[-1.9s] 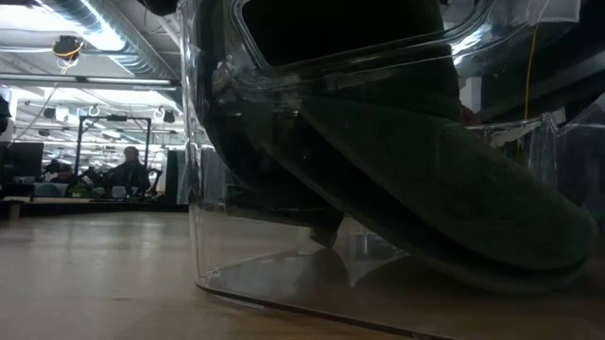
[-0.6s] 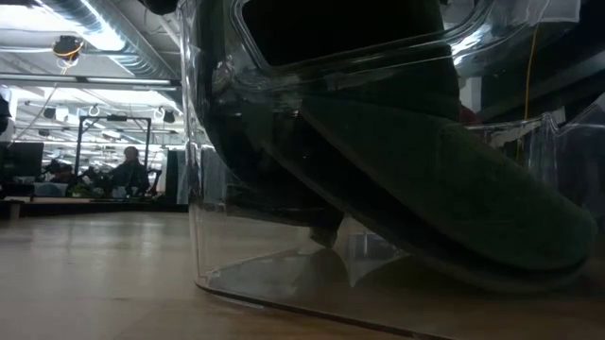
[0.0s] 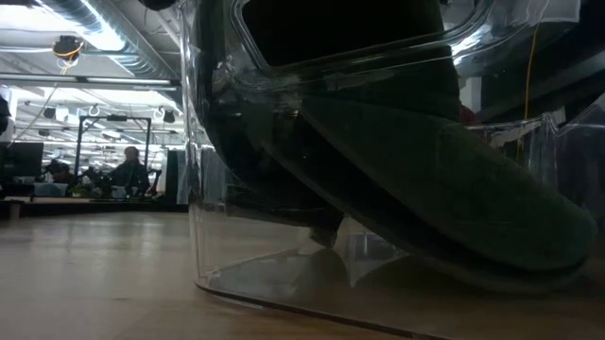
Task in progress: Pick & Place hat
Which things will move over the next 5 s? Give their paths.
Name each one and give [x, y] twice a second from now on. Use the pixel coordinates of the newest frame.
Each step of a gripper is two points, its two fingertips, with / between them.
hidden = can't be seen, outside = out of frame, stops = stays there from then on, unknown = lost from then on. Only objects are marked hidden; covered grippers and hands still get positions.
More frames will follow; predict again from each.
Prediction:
dark green baseball cap: hidden hidden hidden hidden [451, 16] [449, 46] [409, 55] [443, 65] [457, 63] [449, 72] [449, 78]
robot's left gripper: outside outside [273, 0]/outside outside outside outside outside stops
robot's right gripper: [297, 33]/[297, 33] [315, 19]/[315, 19] [341, 6]/[341, 6] outside outside outside [378, 20]/[377, 20] [446, 26]/[445, 27] outside outside [401, 60]/[398, 64]

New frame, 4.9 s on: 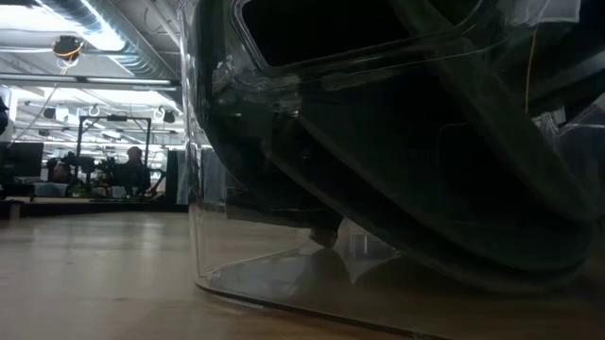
robot's right gripper: [411, 54]/[409, 56] [401, 27]/[392, 45] outside outside [350, 40]/[348, 47] outside outside outside outside outside [478, 57]/[477, 58]

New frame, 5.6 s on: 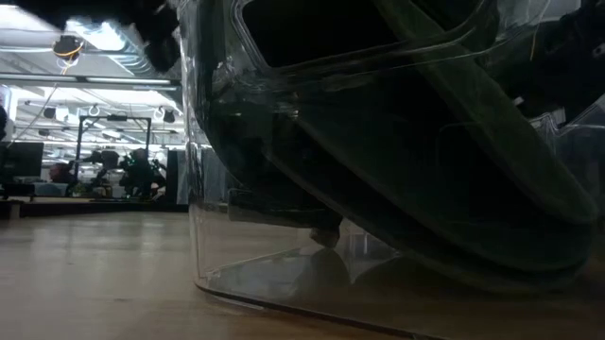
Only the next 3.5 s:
robot's left gripper: [207, 7]/outside [175, 65]/[167, 52] [159, 67]/[150, 55] [149, 71]/[138, 62] stops

